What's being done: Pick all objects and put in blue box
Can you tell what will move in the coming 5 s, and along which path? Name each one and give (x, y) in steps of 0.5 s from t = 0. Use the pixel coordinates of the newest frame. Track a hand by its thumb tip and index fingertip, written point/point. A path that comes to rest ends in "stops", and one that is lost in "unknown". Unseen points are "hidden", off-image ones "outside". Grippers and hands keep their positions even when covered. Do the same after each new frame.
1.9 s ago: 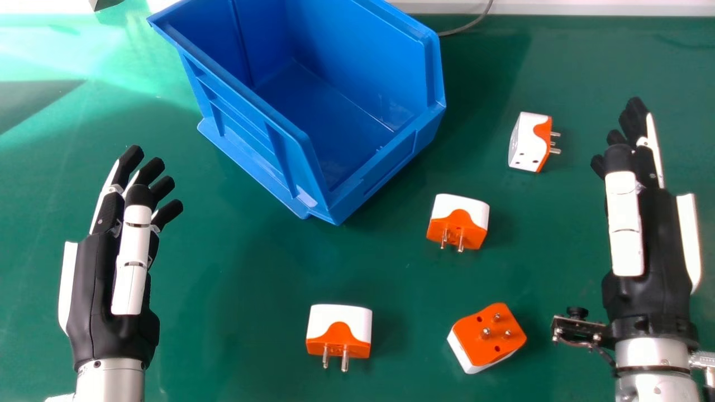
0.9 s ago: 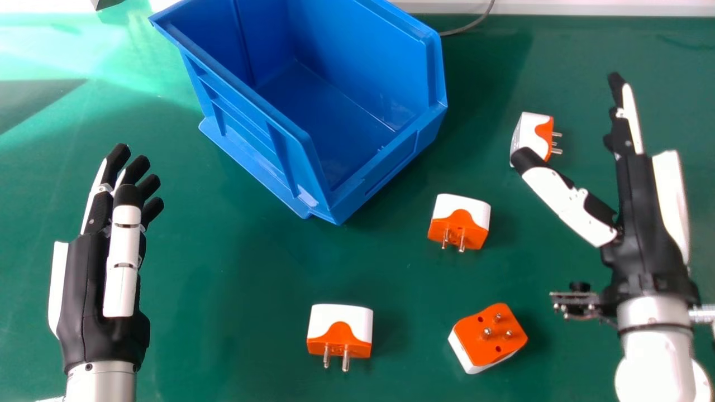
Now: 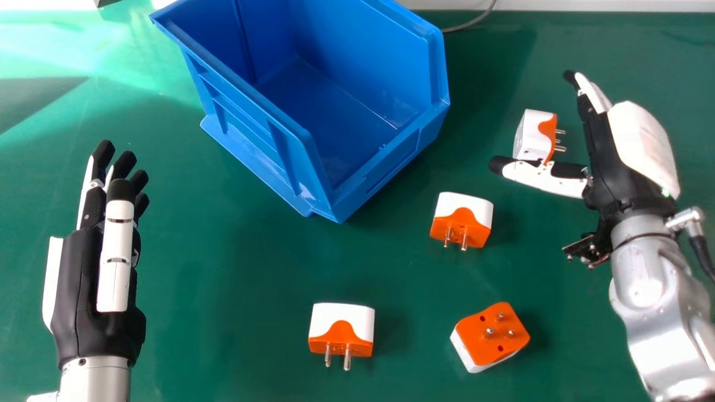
left robot hand: (122, 184)/(107, 145) (120, 187)/(106, 148) (119, 189)/(105, 150) (117, 192)/(104, 153) (115, 193)/(103, 153) (112, 192)/(101, 152) (106, 189)/(96, 150) (105, 191)/(96, 151) (106, 196)/(96, 156) (104, 199)/(96, 159) (101, 205)/(97, 163)
right robot hand: (495, 164)/(567, 75) (500, 166)/(565, 79) (505, 169)/(563, 84) (511, 171)/(561, 88) (518, 172)/(563, 89) (524, 177)/(563, 94) (531, 189)/(558, 106) (531, 185)/(556, 105) (527, 180)/(552, 98) (520, 179)/(545, 100) (514, 177)/(534, 105)

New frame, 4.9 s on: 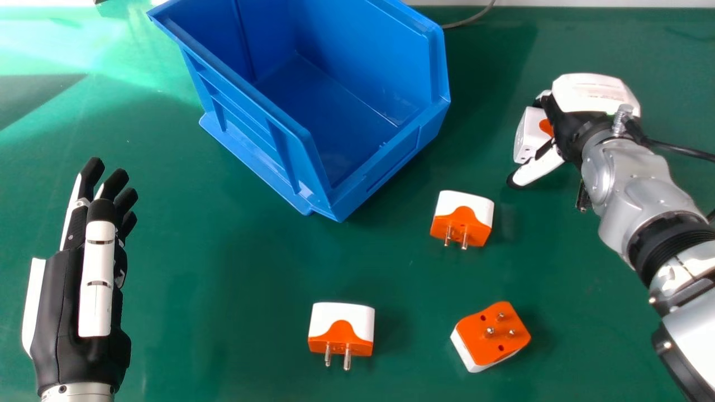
white and orange plug adapter: (537, 138) (537, 138) (534, 140) (533, 139) (538, 133) (541, 127) (529, 130) (481, 133) (427, 121) (382, 99) (337, 77)
left robot hand: (102, 204)/(96, 163) (98, 207)/(98, 164) (95, 206)/(98, 163) (92, 205)/(97, 162) (91, 205)/(97, 162) (92, 207)/(96, 164) (92, 203)/(96, 160) (93, 199)/(99, 156) (96, 196)/(100, 154) (99, 194)/(101, 151) (102, 191)/(103, 148)
right robot hand: (512, 182)/(535, 105) (523, 159)/(531, 105) (521, 161)/(529, 105) (521, 161)/(529, 104) (526, 155)/(535, 98) (530, 152)/(540, 92) (519, 163)/(532, 90) (477, 177)/(482, 88) (430, 168)/(420, 76) (390, 144)/(367, 58) (350, 119)/(313, 40)

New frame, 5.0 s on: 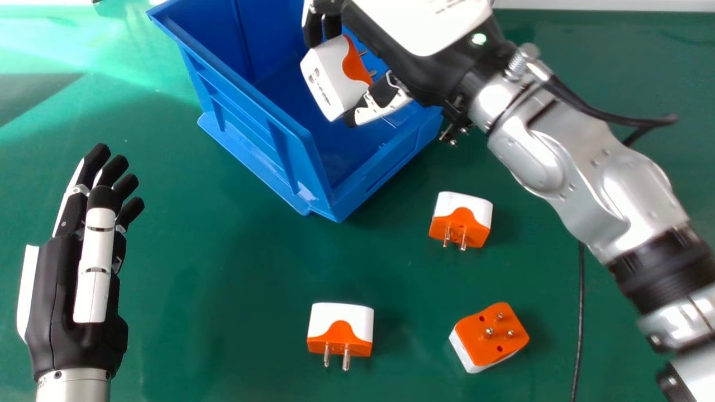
white and orange plug adapter: (337, 77) (350, 98) (360, 115) (360, 113) (360, 111) (332, 104) (309, 98) stops
left robot hand: (102, 191)/(103, 148) (101, 194)/(103, 152) (101, 196)/(103, 155) (104, 195)/(105, 153) (106, 194)/(107, 152) (107, 193)/(107, 151) (107, 191)/(108, 149) (108, 189)/(109, 146) (112, 188)/(109, 145) (113, 189)/(104, 146) (116, 182)/(104, 140)
right robot hand: (350, 119)/(313, 40) (360, 135)/(324, 68) (367, 147)/(333, 90) (366, 144)/(334, 87) (365, 142)/(335, 85) (367, 137)/(324, 59) (368, 126)/(314, 29) (392, 115)/(327, 9) (454, 176)/(415, 34) (471, 235)/(480, 79) (455, 246)/(497, 104)

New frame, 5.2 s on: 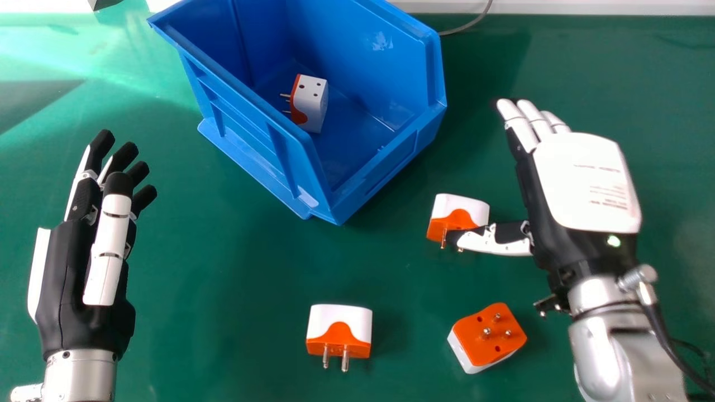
left robot hand: (118, 178)/(106, 135) (118, 172)/(110, 130) (116, 169)/(115, 129) (115, 169)/(116, 129) (114, 169)/(115, 127) (117, 165)/(114, 123) (114, 162)/(110, 119) (112, 159)/(108, 115) stops
right robot hand: (449, 238)/(496, 105) (449, 250)/(475, 142) (452, 265)/(466, 170) (456, 269)/(465, 177) (459, 262)/(466, 174) (455, 261)/(459, 172) (450, 260)/(451, 175) (448, 260)/(445, 182) (448, 259)/(440, 187) (451, 258)/(441, 188) (456, 260)/(447, 190)

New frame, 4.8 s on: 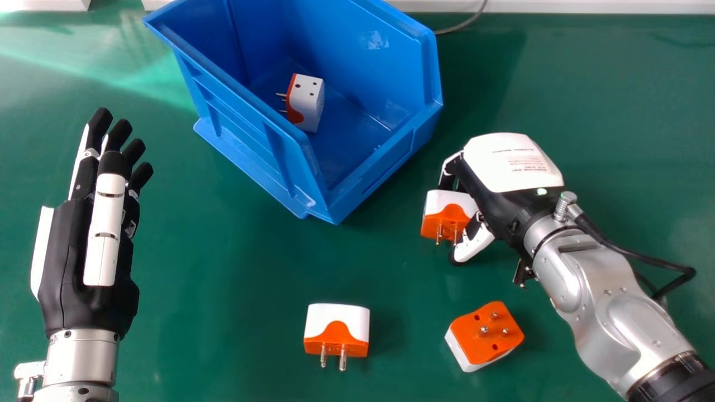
white and orange plug adapter: (450, 217) (453, 223) (456, 230) (459, 223) (462, 212) (465, 201) (436, 164) (384, 106) (340, 76) (324, 76) (331, 89)
right robot hand: (455, 258)/(445, 188) (458, 263)/(450, 194) (461, 267)/(455, 201) (463, 261)/(457, 192) (464, 253)/(459, 178) (466, 245)/(460, 165) (439, 213)/(428, 124) (390, 156)/(373, 64) (351, 122)/(331, 38) (339, 117)/(320, 41) (349, 125)/(329, 56)

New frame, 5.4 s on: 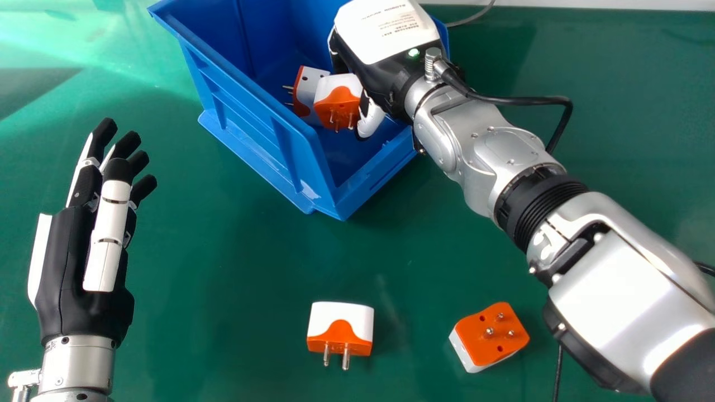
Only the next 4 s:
white and orange plug adapter: (341, 102) (341, 104) (342, 117) (341, 129) (340, 128) (340, 128) (340, 130) (338, 134) (336, 135)
left robot hand: (117, 163)/(109, 123) (115, 162)/(112, 122) (114, 159)/(114, 119) (113, 157)/(116, 116) (114, 154)/(117, 113) (119, 147)/(121, 107) (127, 149)/(123, 107) (132, 159)/(126, 118) (132, 173)/(130, 133)
right robot hand: (361, 134)/(338, 71) (362, 135)/(338, 73) (356, 140)/(336, 66) (340, 144)/(322, 37) (331, 127)/(306, 4) (349, 89)/(312, 0) (416, 135)/(369, 28) (462, 239)/(432, 107) (453, 300)/(465, 160)

